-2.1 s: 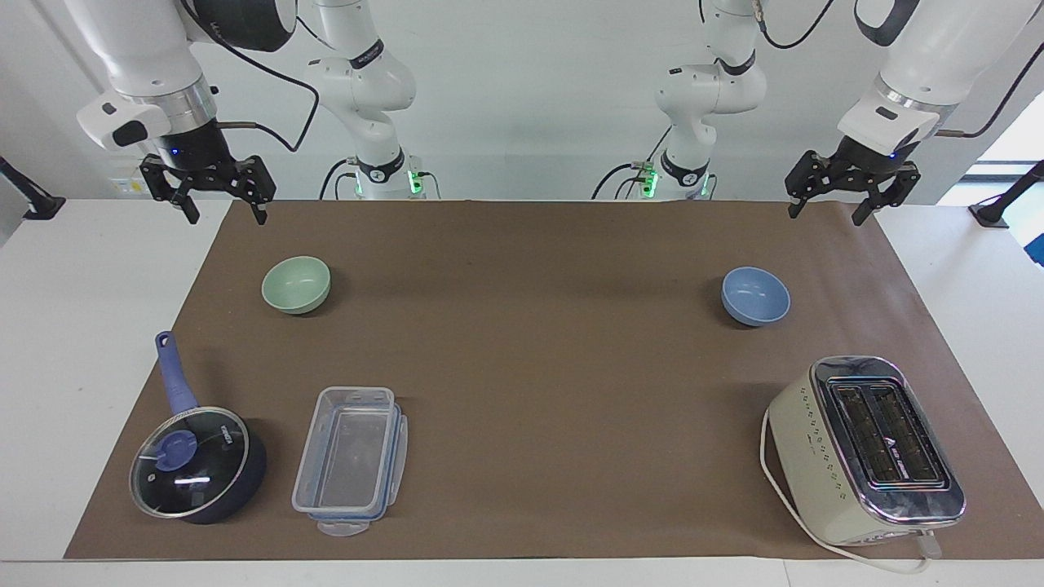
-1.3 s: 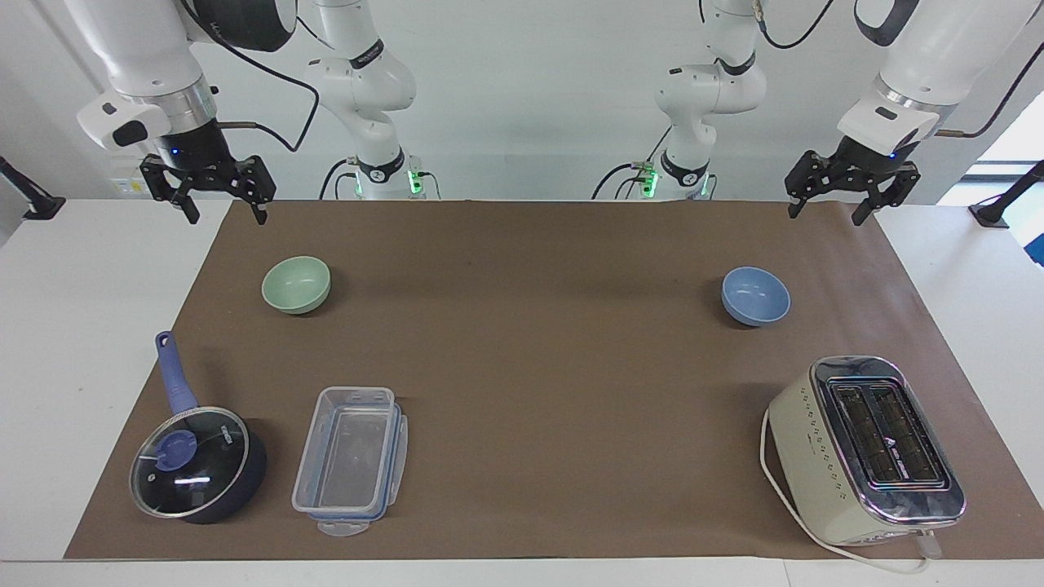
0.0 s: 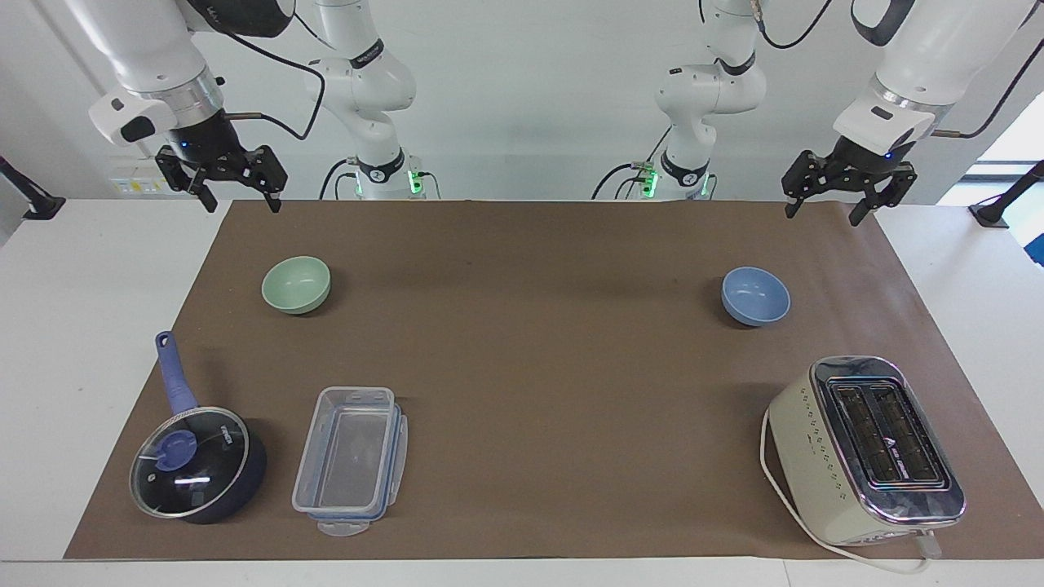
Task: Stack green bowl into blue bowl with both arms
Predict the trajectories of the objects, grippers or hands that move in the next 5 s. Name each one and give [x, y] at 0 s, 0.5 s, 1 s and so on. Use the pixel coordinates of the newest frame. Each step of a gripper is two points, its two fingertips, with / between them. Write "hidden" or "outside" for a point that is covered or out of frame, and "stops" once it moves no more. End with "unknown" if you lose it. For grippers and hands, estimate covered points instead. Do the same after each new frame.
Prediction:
robot's left gripper: [793, 214]/[853, 220] [793, 214]/[852, 220] [793, 214]/[852, 220] [793, 214]/[852, 220] [791, 219]/[849, 225] [810, 239]/[864, 246] [804, 257]/[853, 264] [794, 285]/[838, 290] [771, 297]/[808, 302] [766, 299]/[791, 302] [788, 298]/[790, 298]
robot's right gripper: [215, 208]/[275, 208] [217, 206]/[277, 208] [217, 206]/[277, 207] [217, 205]/[277, 206] [220, 212]/[278, 214] [233, 240]/[287, 242] [219, 269]/[271, 268] [232, 292]/[279, 288] [248, 299]/[293, 295] [246, 303]/[289, 298] [241, 302]/[285, 297]

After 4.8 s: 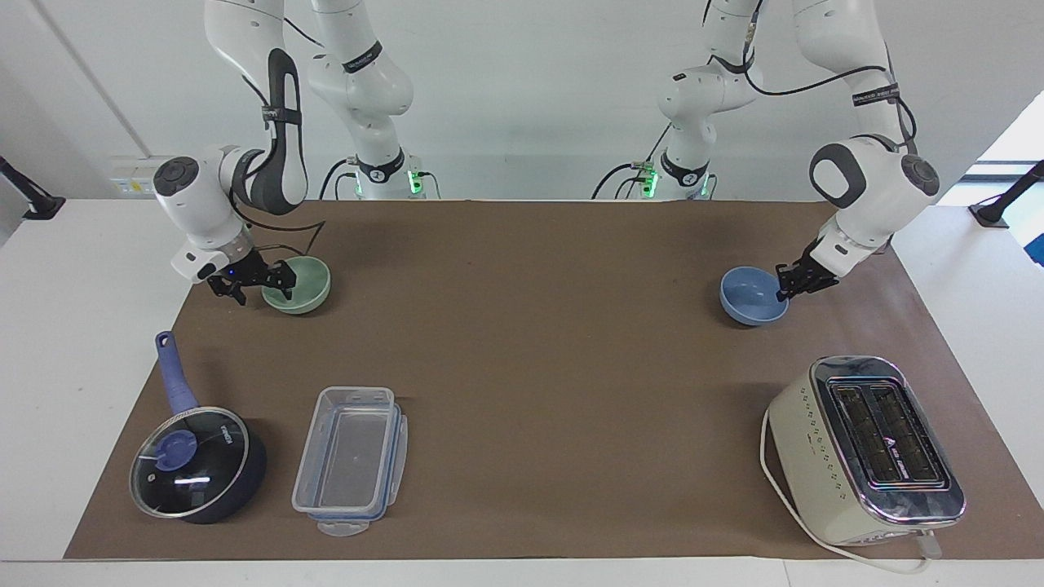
green bowl: [295, 285] [295, 285] [292, 290] [315, 283] [363, 278] [419, 266] [436, 262] [466, 260] [516, 264] [539, 270] [546, 276]
blue bowl: [754, 295] [768, 290] [707, 279] [617, 272] [543, 270] [540, 281] stops
robot's left gripper: [781, 300]/[785, 300] [798, 292]/[799, 292] [739, 283]/[741, 284] [638, 276]/[640, 276] [570, 271]/[571, 271] [566, 283]/[568, 283] [561, 283]/[574, 282] [582, 269]/[613, 268] [663, 226]/[712, 232] [748, 217]/[804, 225] [768, 213]/[826, 220]
robot's right gripper: [244, 302]/[287, 297] [250, 303]/[278, 300] [261, 298]/[263, 298] [260, 292]/[263, 291] [322, 286]/[325, 286] [387, 275]/[389, 274] [404, 270]/[406, 270] [427, 268]/[430, 268] [483, 271]/[485, 270] [512, 277]/[515, 276] [514, 283]/[517, 283]

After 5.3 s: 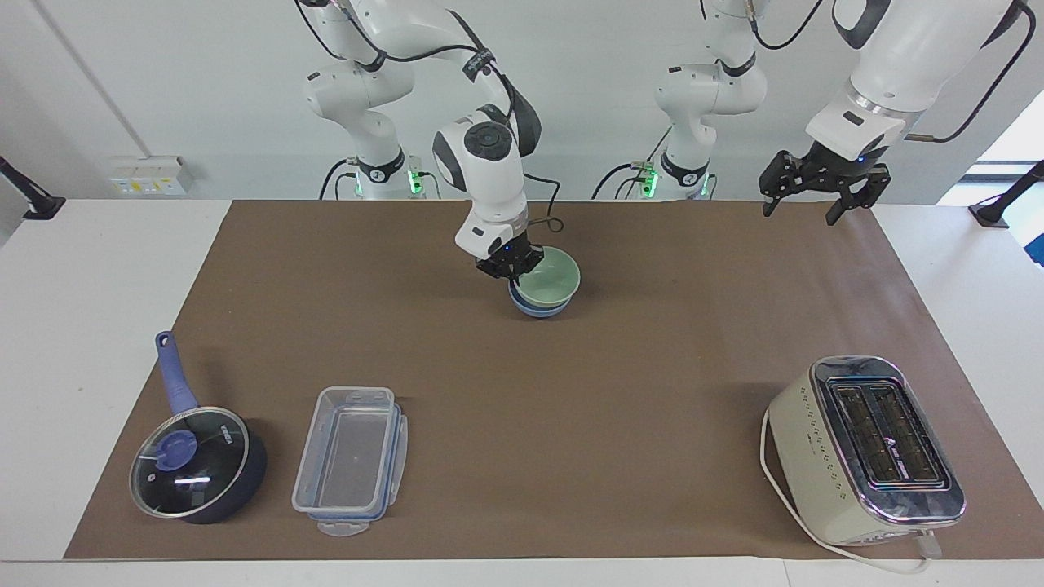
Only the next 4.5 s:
robot's left gripper: [771, 212]/[829, 220] [779, 213]/[838, 220] [800, 212]/[859, 220] stops
robot's right gripper: [514, 285]/[516, 285] [510, 290]/[519, 289] [480, 281]/[523, 276] [398, 267]/[447, 269] [340, 231]/[392, 236] [280, 195]/[332, 206] [214, 173]/[266, 183] [232, 187]/[286, 196] [222, 185]/[278, 194] [224, 184]/[280, 193]

